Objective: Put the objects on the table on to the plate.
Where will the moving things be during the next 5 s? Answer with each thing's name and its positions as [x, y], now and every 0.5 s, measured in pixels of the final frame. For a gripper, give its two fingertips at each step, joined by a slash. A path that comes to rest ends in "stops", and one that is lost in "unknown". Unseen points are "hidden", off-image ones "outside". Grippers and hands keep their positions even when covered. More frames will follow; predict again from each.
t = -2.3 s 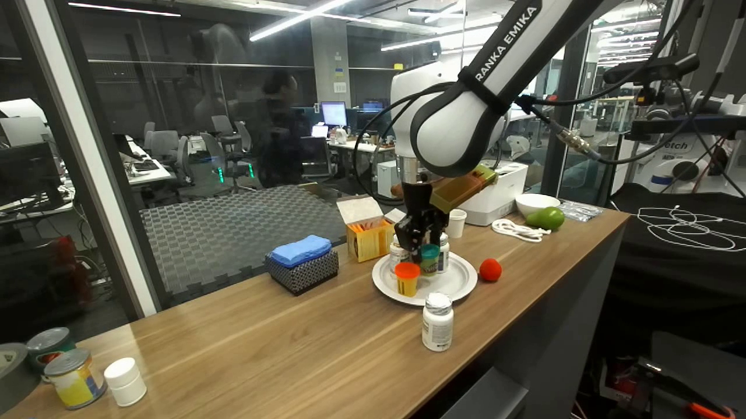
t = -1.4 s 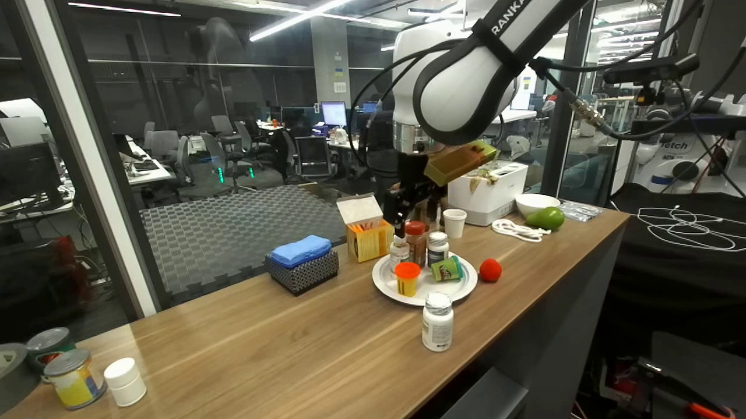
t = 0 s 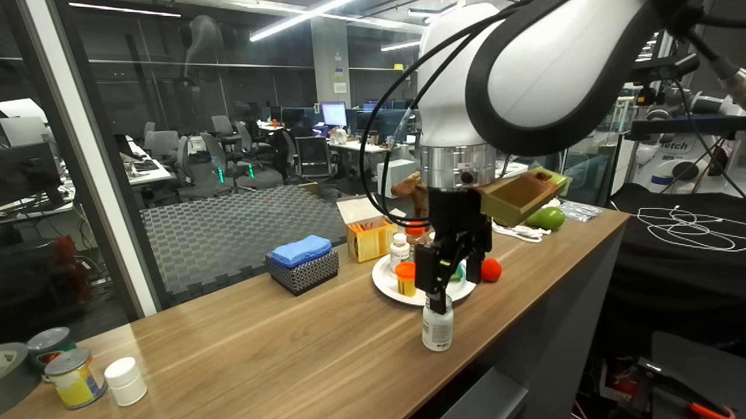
large white pill bottle: [437, 322] [437, 323] [434, 321] [431, 319] [431, 319] [430, 312] [436, 278] [444, 273] [440, 268] [431, 264] [427, 262]
gripper: [472, 282]/[440, 310] [458, 297]/[426, 325] [447, 308]/[431, 322] [449, 280]/[420, 305] [444, 289]/[420, 311] [436, 293]/[421, 307] [444, 258]/[427, 268] [452, 258]/[435, 266] [450, 253]/[432, 260] [437, 249]/[419, 256] [434, 248]/[416, 254]

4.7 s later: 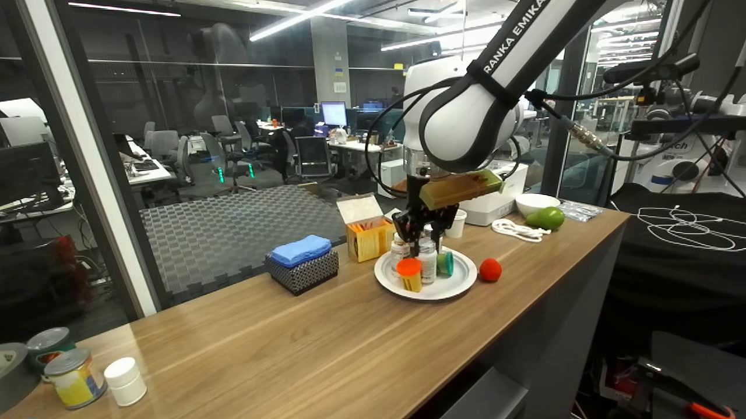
gripper: [434, 248]/[416, 254] [441, 242]/[413, 252] [461, 219]/[425, 228] [495, 227]/[459, 234] [508, 245]/[473, 252] [512, 264]/[479, 273] [513, 260]/[480, 267] [507, 265]/[477, 269] [503, 270]/[479, 272] [504, 267]/[486, 267] [495, 259]/[477, 259]

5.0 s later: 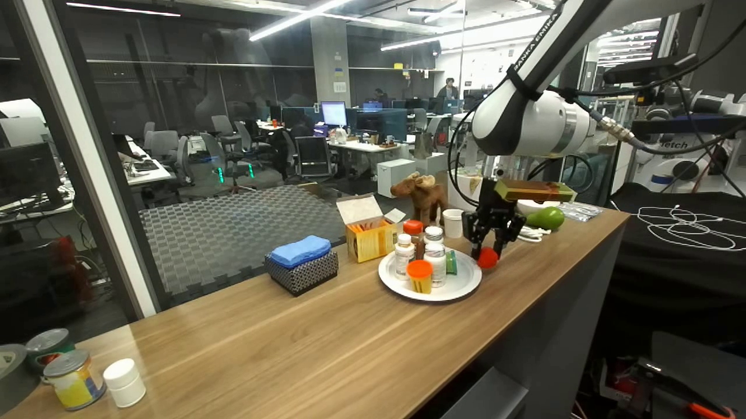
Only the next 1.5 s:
red tomato: [487, 258] [471, 269] [459, 276] [455, 278]
gripper: [495, 259]/[477, 259] [474, 266]/[455, 266] [477, 278]/[448, 278] [480, 267]/[445, 267]

